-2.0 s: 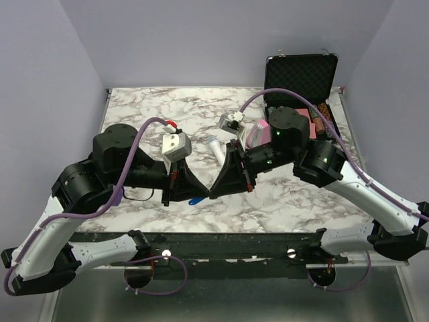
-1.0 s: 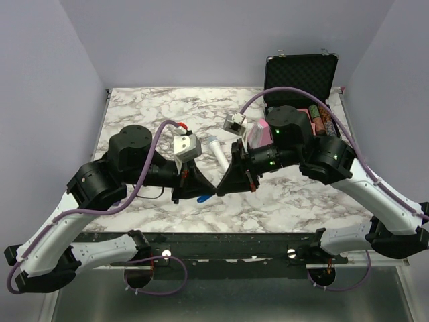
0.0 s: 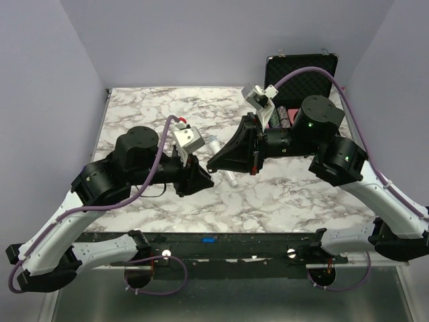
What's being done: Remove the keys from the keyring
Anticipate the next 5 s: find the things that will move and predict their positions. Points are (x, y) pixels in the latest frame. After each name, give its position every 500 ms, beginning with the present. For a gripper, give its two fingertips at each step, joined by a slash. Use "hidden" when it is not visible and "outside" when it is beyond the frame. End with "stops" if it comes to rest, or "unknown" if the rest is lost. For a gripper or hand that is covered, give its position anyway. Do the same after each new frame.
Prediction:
small metal keyring: (212, 170) (212, 165) (218, 154) hidden hidden hidden hidden hidden hidden hidden hidden
robot's left gripper: (211, 178)/(214, 183) (194, 183)/(208, 192) (200, 214)/(216, 220) (212, 232)/(224, 235) (212, 237)/(221, 239) (215, 237)/(216, 238) (217, 238)/(217, 238) (216, 230)/(216, 230) (215, 235)/(217, 236) (217, 237)/(219, 238) (212, 238)/(214, 239)
robot's right gripper: (208, 164)/(208, 164) (208, 158)/(208, 158) (216, 147)/(216, 147) (223, 149)/(223, 149) (224, 151)/(224, 151) (225, 149)/(225, 149) (226, 148)/(226, 148) (226, 148)/(226, 148) stops

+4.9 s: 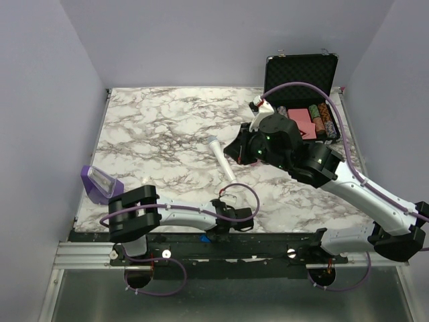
blue-headed key: (206, 238) (202, 238) (202, 238) (202, 238) (201, 238) (198, 237) hidden (200, 213) stops
robot's left gripper: (215, 238)/(217, 238) (207, 238)/(210, 238) (208, 237)/(213, 239) (211, 239)/(211, 239) (209, 238)/(209, 238) (205, 235)/(205, 235) (209, 222)/(209, 222) (189, 200)/(212, 204) (183, 180)/(208, 184) (156, 171)/(182, 172) (148, 183)/(173, 185)
robot's right gripper: (226, 149)/(226, 149) (216, 152)/(227, 151) (215, 153)/(227, 151) (215, 153)/(227, 151) (216, 152)/(227, 150) (216, 152)/(227, 150) (216, 152)/(227, 150) (215, 150)/(234, 148) (219, 143)/(241, 142) (260, 136)/(278, 138) (264, 150)/(284, 151)

